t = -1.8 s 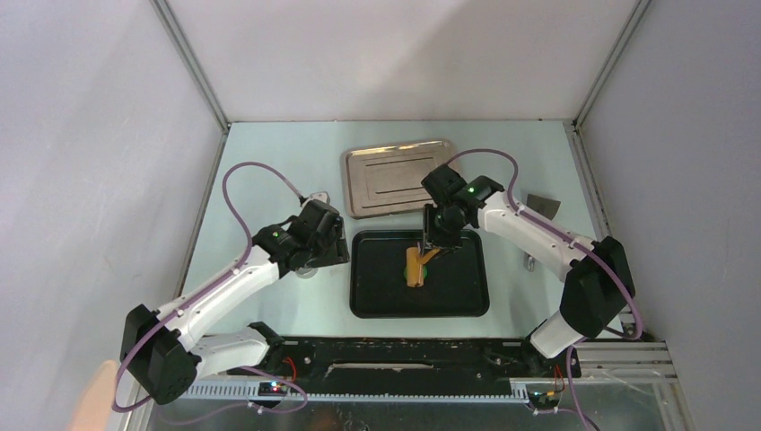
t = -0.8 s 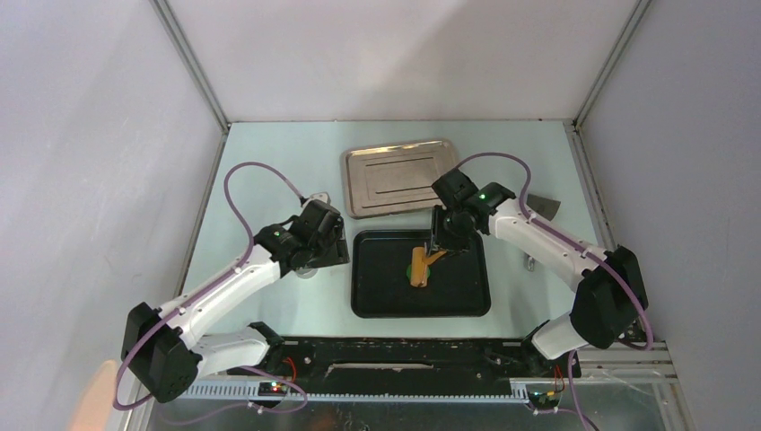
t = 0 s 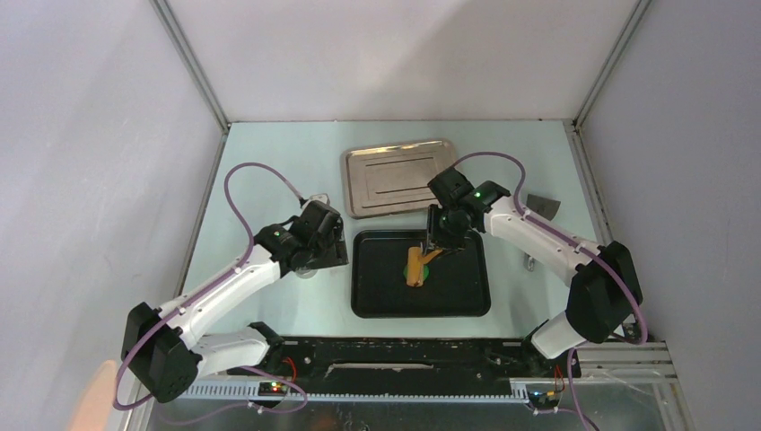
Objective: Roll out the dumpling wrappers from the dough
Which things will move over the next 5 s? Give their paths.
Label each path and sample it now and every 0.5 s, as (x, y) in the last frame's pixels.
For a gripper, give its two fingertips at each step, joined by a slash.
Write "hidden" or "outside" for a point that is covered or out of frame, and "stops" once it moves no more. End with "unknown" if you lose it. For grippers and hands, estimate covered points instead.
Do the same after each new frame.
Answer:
wooden dough roller: (422, 262) (420, 262) (417, 262) (416, 262) (416, 262) (418, 262) (420, 262) (429, 263) (433, 263) (434, 263) (442, 263)
robot's left gripper: (322, 261)/(345, 258) (322, 261)/(345, 258) (322, 261)/(345, 258) (324, 262)/(346, 259) (338, 272)/(356, 271) (353, 274)/(353, 274) (354, 274)/(354, 274) (361, 272)/(361, 272) stops
robot's right gripper: (427, 257)/(436, 258) (425, 257)/(434, 258) (422, 257)/(431, 258) (422, 257)/(431, 258) (423, 257)/(432, 259) (424, 257)/(433, 259) (429, 256)/(438, 258) (438, 257)/(447, 259) (440, 259)/(449, 260) (444, 257)/(452, 260) (453, 256)/(461, 260)

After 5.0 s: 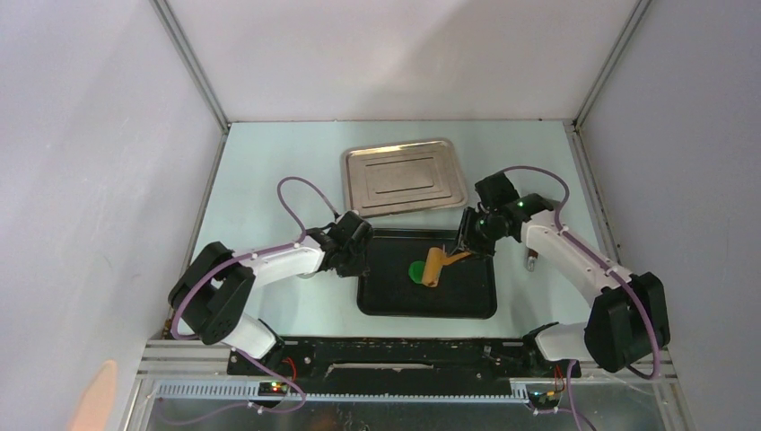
wooden dough roller: (442, 263) (454, 267) (481, 275) (438, 259) (425, 259) (414, 260) (408, 260) (404, 258) (421, 261) (411, 257) (425, 260)
robot's left gripper: (361, 272)/(361, 272) (361, 272)/(361, 272) (360, 273)/(360, 273) (351, 277)/(355, 276) (341, 282)/(351, 280) (342, 282)/(352, 280) (342, 282)/(351, 281) (341, 280)/(350, 278) (341, 272)/(351, 271) (335, 271)/(345, 270) (333, 271)/(343, 270)
robot's right gripper: (453, 257)/(462, 260) (461, 262)/(470, 265) (483, 267)/(493, 270) (442, 252)/(451, 256) (424, 250)/(431, 255) (419, 254)/(427, 259) (414, 252)/(421, 257) (410, 249)/(417, 254) (427, 254)/(436, 257) (417, 249)/(425, 254) (435, 254)/(442, 259)

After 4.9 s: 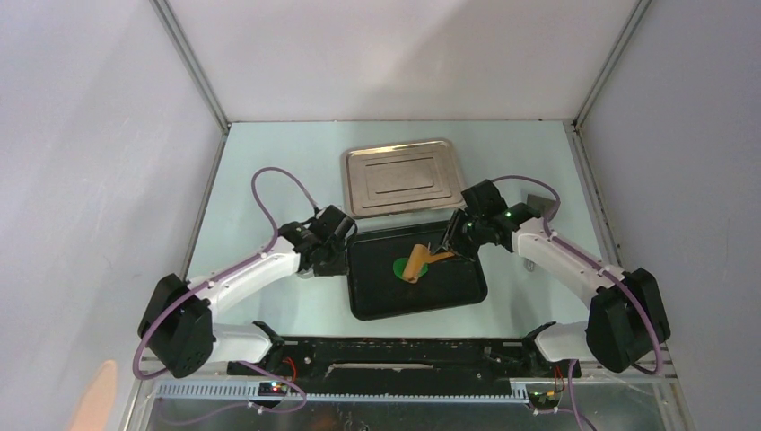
wooden dough roller: (426, 261) (416, 258) (429, 262) (423, 261) (427, 264) (442, 269) (452, 269) (458, 263) (461, 253) (453, 232) (453, 234)
robot's left gripper: (333, 272)/(343, 271) (332, 269)/(343, 268) (332, 263)/(342, 262) (330, 258)/(340, 257) (330, 258)/(340, 257) (330, 257)/(340, 256) (332, 255)/(342, 254) (324, 225)/(342, 223) (343, 250)/(357, 250) (341, 282)/(355, 282) (358, 297)/(372, 299)
robot's right gripper: (435, 254)/(443, 259) (427, 252)/(434, 257) (426, 254)/(433, 258) (439, 263)/(446, 268) (435, 263)/(443, 268) (430, 260)/(438, 264) (461, 263)/(470, 267) (460, 264)/(469, 268) (473, 257)/(482, 261) (458, 217)/(467, 221) (442, 204)/(450, 207)

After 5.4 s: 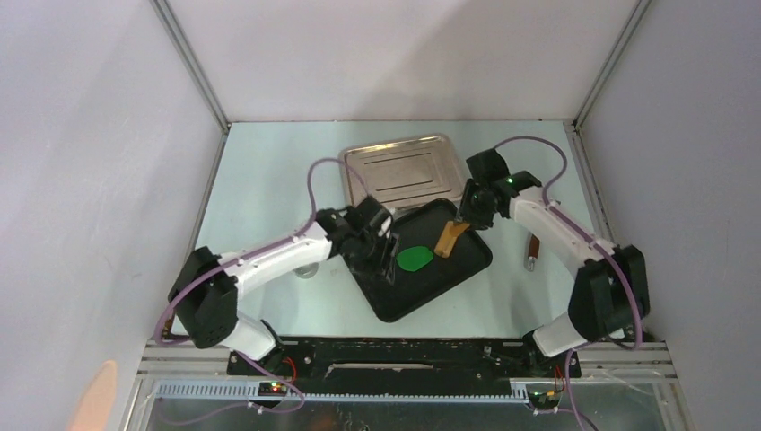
wooden dough roller: (453, 235) (471, 241) (476, 245) (458, 250) (442, 255) (433, 252) (429, 250) (422, 248) (416, 244) stops
robot's left gripper: (374, 276)/(392, 279) (354, 225)/(378, 230) (362, 254)/(371, 256) (369, 283)/(389, 288) (361, 270)/(380, 272) (355, 257)/(374, 258) (345, 257)/(364, 257) (341, 258)/(360, 257) (341, 257)/(360, 256) (354, 268)/(369, 267) (369, 263)/(369, 263)
robot's right gripper: (458, 222)/(467, 225) (486, 228)/(495, 232) (485, 233)/(494, 237) (477, 235)/(486, 239) (444, 240)/(453, 241) (435, 236)/(443, 237) (429, 239)/(439, 238) (421, 236)/(431, 235) (411, 229)/(420, 228) stops

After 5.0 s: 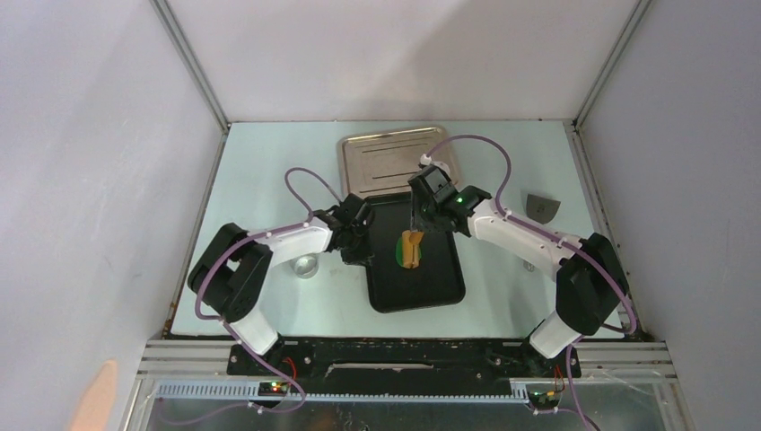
wooden dough roller: (413, 244) (411, 244) (410, 243) (410, 249) (409, 256) (414, 254) (424, 247) (419, 236) (403, 221) (393, 214) (390, 215)
robot's left gripper: (369, 263)/(369, 263) (369, 262)/(369, 262) (369, 262)/(369, 262) (370, 261)/(370, 261) (371, 261)/(371, 261) (374, 262)/(374, 262) (351, 261)/(372, 261) (362, 238)/(386, 234) (381, 231)/(395, 224) (383, 218)/(388, 212) (377, 215)/(381, 210)
robot's right gripper: (412, 229)/(421, 229) (411, 229)/(420, 229) (410, 227)/(419, 228) (392, 229)/(400, 231) (400, 235)/(408, 237) (432, 240)/(441, 243) (438, 234)/(446, 238) (428, 209)/(434, 213) (417, 195)/(420, 199) (413, 194)/(415, 198) (410, 197)/(413, 207)

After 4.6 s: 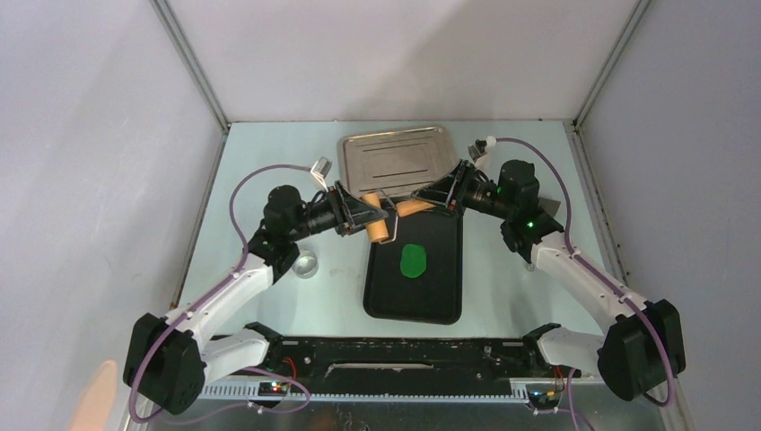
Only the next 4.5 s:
robot's right gripper: (413, 193)/(415, 197) (410, 201)/(412, 211) (413, 217)/(414, 223) (411, 213)/(414, 219) (410, 208)/(409, 213) (409, 219)/(409, 222) stops

